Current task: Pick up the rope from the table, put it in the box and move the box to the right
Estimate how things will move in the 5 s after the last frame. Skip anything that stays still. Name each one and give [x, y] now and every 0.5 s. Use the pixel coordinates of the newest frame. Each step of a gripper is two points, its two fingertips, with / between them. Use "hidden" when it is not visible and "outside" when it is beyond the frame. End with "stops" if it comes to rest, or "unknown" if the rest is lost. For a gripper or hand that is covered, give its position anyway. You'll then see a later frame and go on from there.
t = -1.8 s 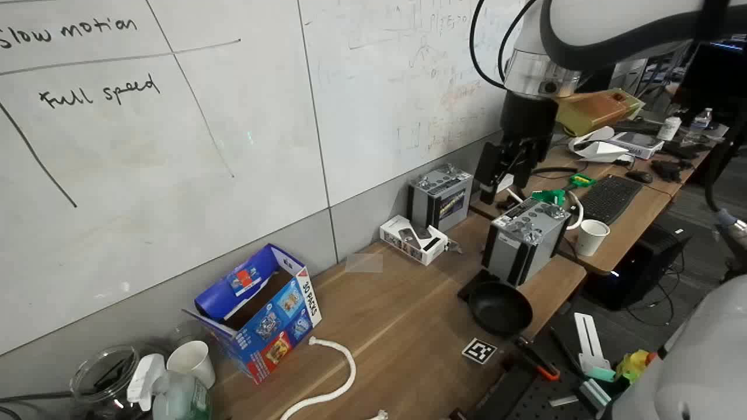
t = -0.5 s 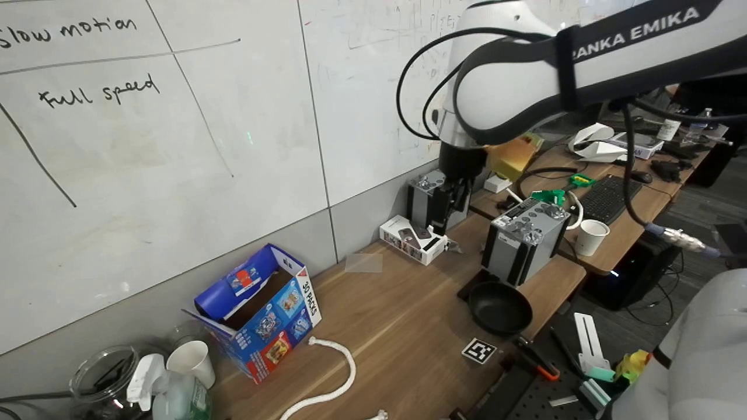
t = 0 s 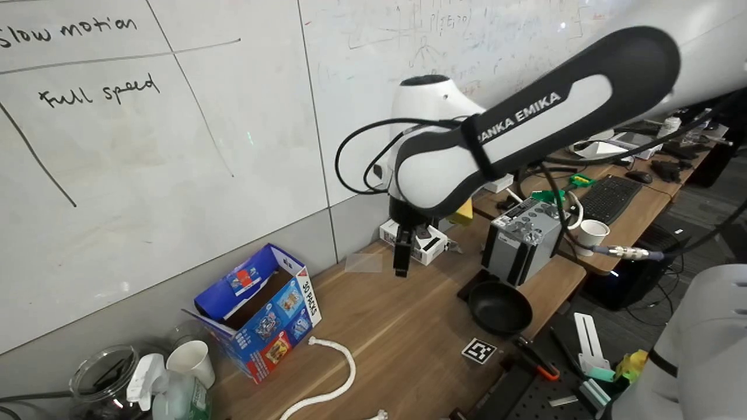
white rope: [330, 391] [330, 391] [330, 391] [330, 391] [330, 391] [330, 391] [330, 391] [329, 392] [320, 391] [304, 354] [287, 288]
gripper: [408, 242]/[403, 271] [374, 301]/[383, 335] [343, 359]/[362, 395] [327, 377]/[345, 411] [322, 378]/[333, 412] [318, 381]/[327, 417] [317, 382]/[324, 417] [316, 387]/[320, 408] [323, 389]/[324, 395] [313, 332]/[313, 337] [300, 251]/[299, 256]

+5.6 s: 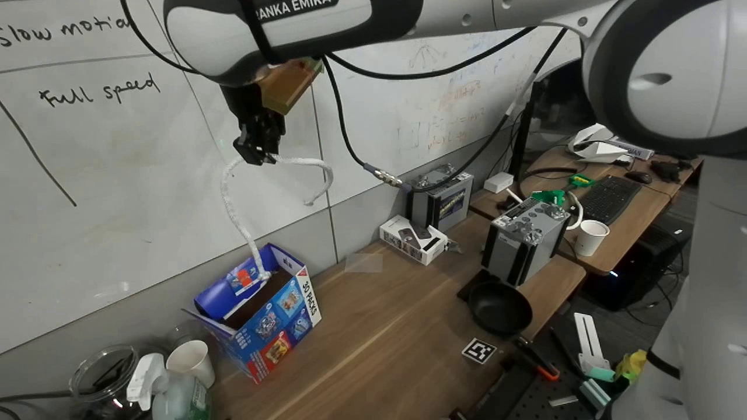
white rope: [266, 201] [258, 220] [247, 254] [242, 275] [243, 289] [251, 308] [256, 321] [257, 324] [257, 324] [258, 324] [268, 319]
gripper: [276, 160]/[273, 164] [265, 176]/[262, 181] [254, 218]/[252, 222] [247, 239]/[246, 243] [246, 259]/[244, 262] [254, 264]/[250, 273] [271, 237]/[261, 256] [282, 228]/[266, 248] [289, 234]/[272, 257] [306, 241]/[288, 262] [318, 244]/[300, 264]

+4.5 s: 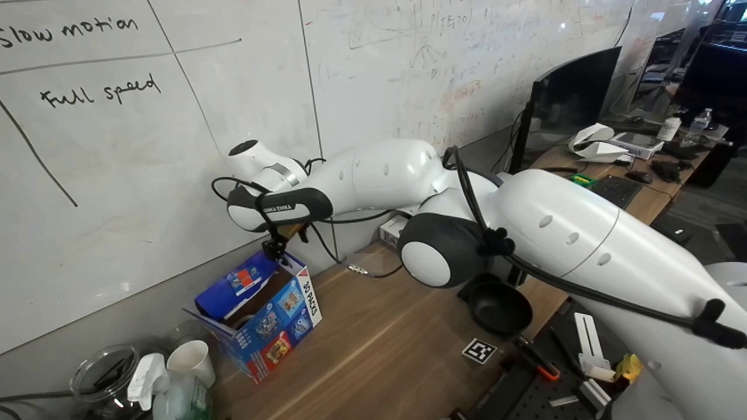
white rope: [257, 324] [268, 319] [286, 308] [330, 286] [377, 275] [426, 275] [456, 277] [462, 274] hidden hidden hidden
blue cardboard snack box: [259, 313] [269, 307] [287, 297] [329, 277] [377, 267] [426, 265] [458, 267] [465, 264] [462, 263] stops
gripper: [305, 241]/[287, 262] [318, 244]/[299, 264] [323, 248]/[314, 258] [362, 240]/[361, 241] [410, 232]/[408, 233] [455, 232]/[452, 233] [499, 231]/[497, 232] [506, 234]/[503, 235] [504, 225]/[495, 230] [506, 183]/[487, 198] [475, 175]/[459, 199]

